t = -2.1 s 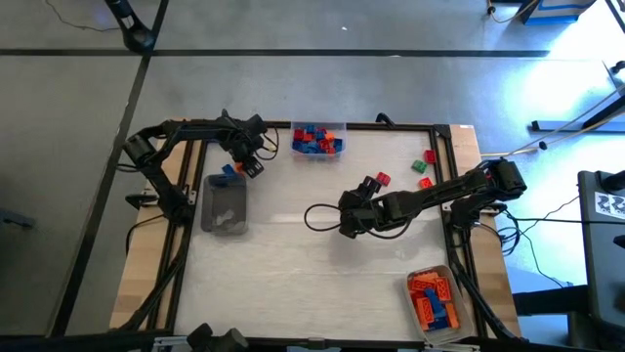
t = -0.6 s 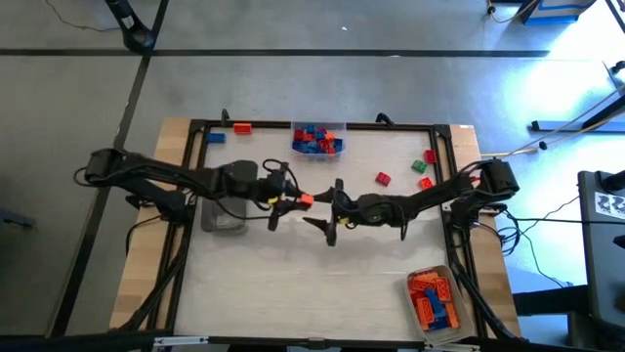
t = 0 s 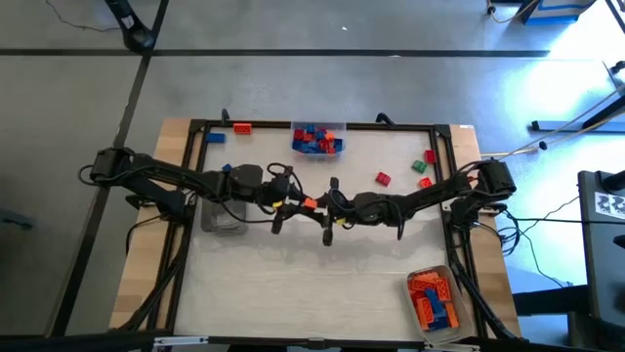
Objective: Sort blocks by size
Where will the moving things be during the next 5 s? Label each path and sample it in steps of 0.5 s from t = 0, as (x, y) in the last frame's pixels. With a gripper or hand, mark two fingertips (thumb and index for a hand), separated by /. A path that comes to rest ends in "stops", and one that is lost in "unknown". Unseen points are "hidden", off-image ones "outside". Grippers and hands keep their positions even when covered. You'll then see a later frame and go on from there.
large orange block: (310, 203) (334, 220) (395, 263) (428, 280) (437, 282) (444, 286) stops
large orange block: (242, 128) (242, 128) (242, 128) (242, 128) (242, 128) (242, 128) hidden (242, 130) (243, 138) (243, 145) (242, 144)
robot's left gripper: (315, 204)/(314, 210) (298, 194)/(296, 206) (288, 195)/(286, 207) (288, 195)/(286, 207) (288, 188)/(287, 201) (257, 141)/(264, 149) (246, 118)/(254, 126) (242, 115)/(252, 124) (249, 135)/(258, 143) (258, 138)/(262, 150) (246, 139)/(246, 151)
robot's right gripper: (299, 210)/(300, 204) (326, 225)/(326, 218) (393, 277)/(396, 273) (439, 299)/(445, 297) (441, 304)/(455, 299) (384, 219)/(392, 207) (376, 180)/(388, 170) (369, 187)/(380, 177) stops

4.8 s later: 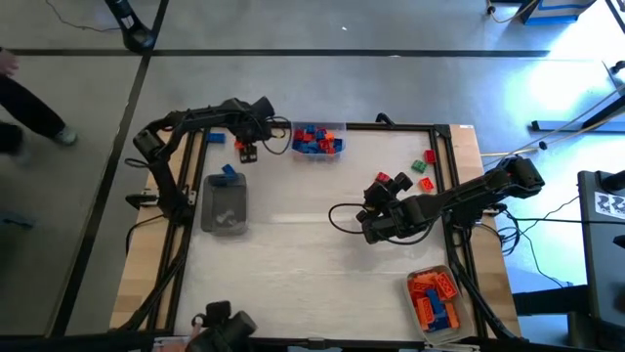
large orange block: (242, 145) (242, 144) (258, 149) (278, 165) (305, 198) (317, 203) (317, 200) (326, 208) (371, 238) (410, 273) (418, 276)
hand on the left: (17, 65)/(14, 73) outside outside (51, 177)/(54, 186) (13, 199)/(14, 208) outside outside outside outside outside outside
robot's left gripper: (248, 139)/(250, 151) (246, 139)/(246, 151) (251, 146)/(252, 152) (281, 160)/(282, 168) (306, 195)/(306, 203) (320, 200)/(320, 208) (320, 198)/(320, 207) (317, 194)/(316, 208) (284, 193)/(283, 208) stops
robot's right gripper: (365, 190)/(376, 180) (365, 190)/(376, 180) (363, 200)/(372, 189) (340, 207)/(346, 194) (313, 209)/(317, 195) (308, 213)/(311, 199) (306, 213)/(309, 200) (310, 212)/(312, 203) (369, 251)/(369, 243) (414, 298)/(419, 294) (429, 302)/(441, 297)

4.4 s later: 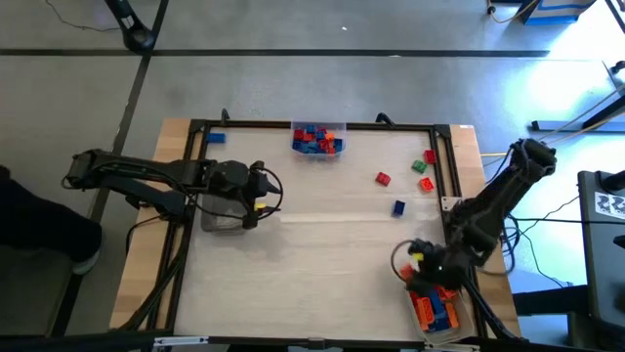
large orange block: (408, 273) (416, 276) (424, 279) (432, 282) stops
large blue block: hidden hidden hidden hidden hidden (229, 172) (230, 173) (232, 174) (243, 173) stops
gray plastic container: (225, 203) (225, 203) (225, 203) (225, 203) (224, 212) (224, 221) stops
hand on the left: outside outside outside outside outside outside outside outside outside (18, 303)/(24, 310) (34, 276)/(42, 282)
hand on the right: outside outside outside outside outside outside outside (90, 174)/(98, 168) (63, 190)/(76, 184) (35, 186)/(50, 180) (17, 159)/(31, 152)
robot's left gripper: (282, 194)/(280, 209) (281, 191)/(280, 206) (278, 185)/(278, 200) (239, 186)/(246, 197) (228, 214)/(233, 227) (228, 231)/(230, 245) (227, 163)/(237, 173) (221, 167)/(233, 171) (232, 168)/(243, 173) (250, 159)/(255, 169) (253, 165)/(248, 176)
robot's right gripper: (406, 288)/(411, 283) (430, 303)/(439, 299) (425, 311)/(445, 303) (377, 239)/(387, 215) (369, 216)/(382, 193) (368, 215)/(382, 192) (364, 205)/(381, 184) (356, 193)/(374, 176) stops

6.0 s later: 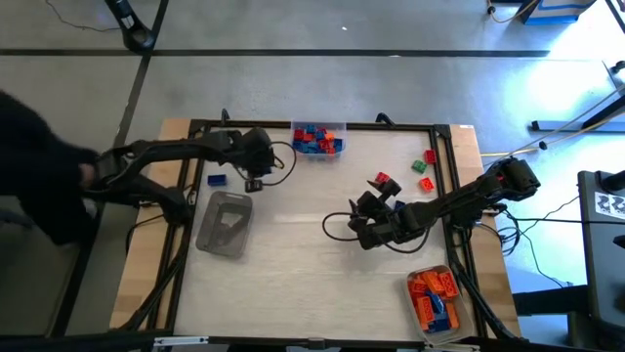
large blue block: (257, 173) (275, 182) (294, 192) (305, 198) (306, 197) (337, 216) (385, 260) (430, 313) (439, 324) (442, 327) (443, 329)
hand on the left: (92, 169)/(93, 180) (133, 125)/(134, 136) (175, 81)/(175, 93) (225, 42)/(224, 52) (287, 24)/(288, 33) (315, 56)/(311, 64) (357, 75)/(349, 85) (424, 70)/(417, 81) (454, 64)/(445, 74) (463, 74)/(453, 83) (500, 99)/(489, 107)
hand on the right: outside outside outside (212, 19)/(222, 16) (278, 13)/(287, 12) outside outside (461, 10)/(467, 13) (490, 11)/(497, 13) (518, 28)/(526, 26) (561, 53)/(568, 54)
robot's left gripper: (265, 168)/(265, 172) (294, 183)/(294, 188) (306, 199)/(305, 204) (308, 196)/(307, 202) (309, 194)/(307, 202) (285, 184)/(283, 198) (269, 186)/(267, 200) (270, 187)/(268, 201) (267, 188)/(265, 202) (267, 188)/(265, 202) (247, 169)/(252, 180)
robot's right gripper: (350, 199)/(367, 181) (333, 204)/(348, 184) (300, 211)/(310, 185) (295, 208)/(300, 187) (296, 200)/(297, 193) (321, 214)/(322, 207) (386, 261)/(388, 256) (427, 306)/(432, 302) (440, 308)/(447, 305) (441, 306)/(457, 300) (395, 275)/(404, 262)

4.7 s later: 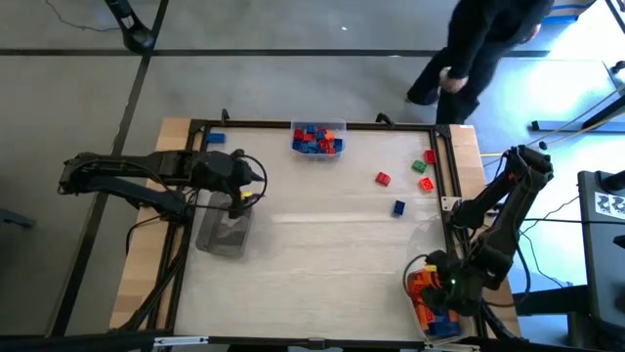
large blue block: hidden (217, 180) (217, 180) (219, 179) (234, 177) (238, 177) (237, 177) (237, 177) (238, 178) (248, 182) (270, 190)
hand on the left: (464, 82)/(453, 91) (524, 110)/(514, 118) (501, 90)/(490, 96) (501, 66)/(489, 71) (491, 28)/(480, 33) (458, 12)/(450, 19) (451, 4)/(443, 9) outside outside outside outside
hand on the right: (527, 39)/(535, 34) (583, 62)/(590, 66) (603, 97)/(610, 101) (597, 119)/(601, 124) (571, 114)/(574, 125) (503, 77)/(513, 88) (492, 76)/(497, 86) (478, 34)/(486, 47) outside outside outside
robot's left gripper: (264, 182)/(264, 196) (232, 166)/(239, 175) (217, 166)/(223, 174) (213, 172)/(219, 180) (236, 168)/(242, 176) (260, 172)/(263, 180) (246, 172)/(248, 181) (241, 170)/(245, 181) (238, 171)/(241, 182) (245, 174)/(246, 180) (279, 180)/(279, 188)
robot's right gripper: (430, 302)/(445, 294) (375, 245)/(383, 227) (365, 214)/(376, 197) (361, 217)/(372, 200) (361, 216)/(371, 199) (361, 213)/(372, 197) (358, 216)/(368, 200) (356, 217)/(367, 201) (356, 216)/(367, 199) (356, 222)/(365, 205) (344, 212)/(353, 196)

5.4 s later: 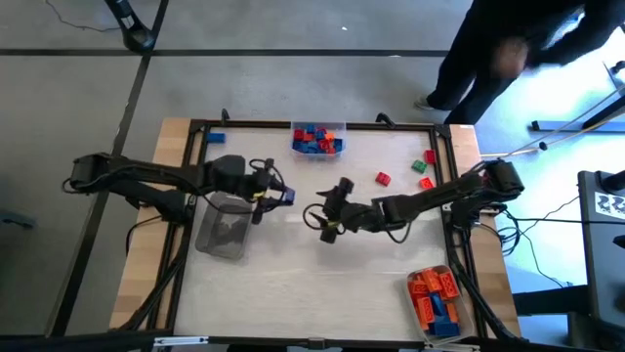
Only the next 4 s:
large blue block: (288, 197) (293, 207) (294, 209) (323, 225) (385, 257) (417, 279) (422, 290) (425, 294) (425, 294)
hand on the left: outside (475, 6)/(467, 10) (463, 7)/(456, 12) (427, 18)/(419, 26) (408, 35)/(400, 44) (426, 37)/(418, 45) (455, 29)/(446, 36) (459, 25)/(448, 32) (432, 33)/(424, 40)
hand on the right: (496, 64)/(504, 76) outside (486, 103)/(495, 111) (481, 95)/(489, 103) (497, 61)/(504, 66) outside outside outside outside
robot's left gripper: (294, 194)/(292, 202) (299, 205)/(297, 214) (300, 209)/(297, 219) (289, 203)/(285, 217) (285, 205)/(281, 219) (284, 206)/(281, 219) (284, 205)/(281, 219) (261, 155)/(268, 166) (228, 137)/(237, 142)
robot's right gripper: (310, 211)/(317, 193) (286, 220)/(291, 201) (287, 216)/(290, 206) (308, 225)/(309, 215) (380, 272)/(384, 266) (430, 300)/(438, 297) (434, 304)/(451, 297) (404, 263)/(418, 251) (378, 194)/(394, 182)

